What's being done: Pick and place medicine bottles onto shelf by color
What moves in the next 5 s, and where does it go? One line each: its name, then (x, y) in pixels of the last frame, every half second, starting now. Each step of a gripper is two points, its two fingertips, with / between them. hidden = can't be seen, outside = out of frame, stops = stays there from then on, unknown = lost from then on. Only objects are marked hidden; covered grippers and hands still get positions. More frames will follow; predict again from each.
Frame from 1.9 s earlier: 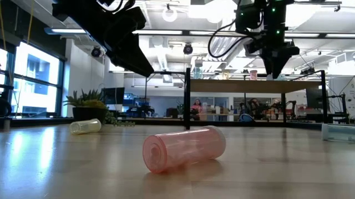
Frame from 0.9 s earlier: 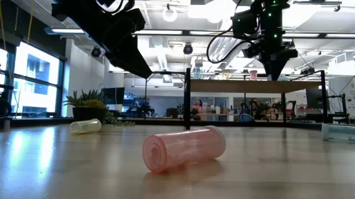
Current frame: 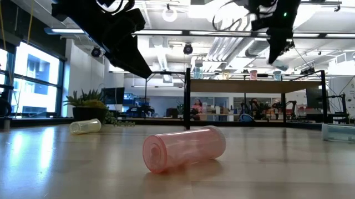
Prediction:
blue medicine bottle: (278, 64) (285, 49) (281, 60) (286, 68) (288, 71) (286, 73) stops
robot's right gripper: (271, 63)/(271, 62) (276, 45)/(280, 46) (273, 56)/(279, 56) (280, 61)/(287, 61) (281, 64)/(288, 65) (280, 66)/(287, 67) (279, 70)/(286, 70) stops

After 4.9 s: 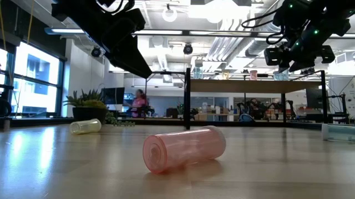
robot's left gripper: (148, 77)/(151, 75) (148, 77)/(151, 75) (148, 77)/(151, 75) (148, 77)/(151, 75) (148, 77)/(151, 75) (150, 77)/(153, 75) (141, 81)/(144, 78) (123, 82)/(126, 75) (96, 91)/(102, 82) (81, 110)/(94, 105) (76, 133)/(89, 133)
robot's right gripper: (279, 71)/(288, 71) (280, 72)/(289, 72) (282, 72)/(291, 72) (282, 68)/(291, 67) (278, 66)/(286, 65) (280, 60)/(289, 60) (266, 49)/(273, 49) (256, 40)/(262, 41) (251, 40)/(255, 42) (251, 42)/(256, 44) (251, 43)/(256, 44)

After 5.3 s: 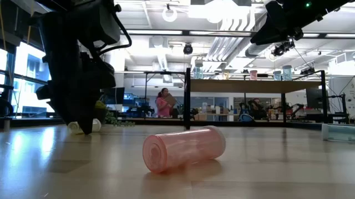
yellow medicine bottle: (84, 127) (104, 119) (135, 90) (172, 47) (188, 25) (189, 19) (190, 22) stops
robot's left gripper: (76, 135)/(86, 137) (85, 135)/(87, 135) (159, 89)/(161, 85) (188, 48)/(189, 43) (192, 34)/(193, 30) (194, 26)/(195, 22) (195, 29)/(196, 25) (195, 30)/(196, 26) (194, 33)/(195, 30) (194, 30)/(195, 27) (194, 30)/(195, 27)
robot's right gripper: (251, 42)/(255, 43) (246, 36)/(250, 39) (243, 21)/(243, 28) outside/(235, 10) outside outside outside (189, 5)/(191, 14) (190, 8)/(191, 17) (190, 10)/(191, 18) (190, 12)/(191, 17)

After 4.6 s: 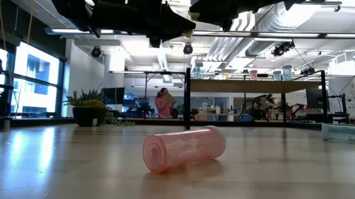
yellow medicine bottle: (191, 24) (191, 24) (193, 25) (206, 24) (225, 30) (231, 51) (230, 66) (230, 71) stops
robot's left gripper: (194, 30)/(195, 27) (194, 30)/(195, 27) (193, 31)/(196, 27) (188, 35)/(193, 28) (187, 33)/(192, 25) (187, 33)/(192, 26) (186, 34)/(192, 27) (186, 35)/(192, 28) (187, 40)/(191, 32) (185, 44)/(189, 37) (185, 44)/(189, 37)
robot's right gripper: (190, 10)/(191, 18) (191, 12)/(191, 18) (191, 16)/(192, 21) (204, 15)/(207, 18) (225, 19)/(229, 21) (229, 49)/(233, 51) (226, 66)/(231, 67) stops

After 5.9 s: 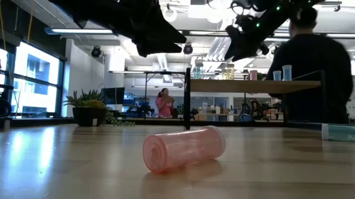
pink medicine bottle: (184, 149) (184, 149) (184, 149) (184, 149) (184, 149) (183, 147) (181, 144) (187, 144) (246, 97) (284, 36) (275, 4)
robot's left gripper: (182, 50)/(186, 42) (177, 36)/(181, 18) outside outside (188, 53)/(208, 3) (180, 134)/(202, 129) (172, 158)/(184, 168) (176, 162)/(180, 167) (243, 116)/(251, 113) (294, 41)/(301, 33) (276, 9)/(281, 2)
robot's right gripper: (225, 59)/(232, 61) (225, 33)/(230, 38) (229, 24)/(233, 32) (234, 13)/(236, 24) (237, 11)/(239, 23) (238, 13)/(241, 24) (238, 13)/(241, 25) (240, 11)/(241, 24) outside/(241, 7) outside outside

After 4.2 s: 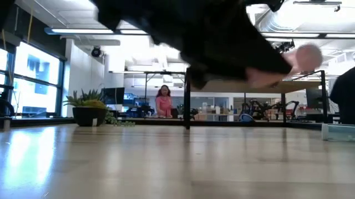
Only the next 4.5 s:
pink medicine bottle: (284, 66) (284, 16) (269, 3) (263, 0) (261, 1) (261, 2) (261, 2) (263, 3) (261, 20) (260, 36)
robot's left gripper: (280, 82)/(288, 74) (291, 21)/(297, 13) (268, 8)/(273, 2) (264, 3)/outside (263, 4)/outside (263, 4)/outside (263, 5)/outside (254, 29)/(265, 21) (231, 34)/(238, 31) (220, 43)/(223, 37)
robot's right gripper: outside/(244, 3) outside outside outside outside/(257, 2) outside/(257, 1) outside/(258, 1) (256, 9)/(256, 14) (249, 30)/(251, 31) (254, 39)/(258, 40)

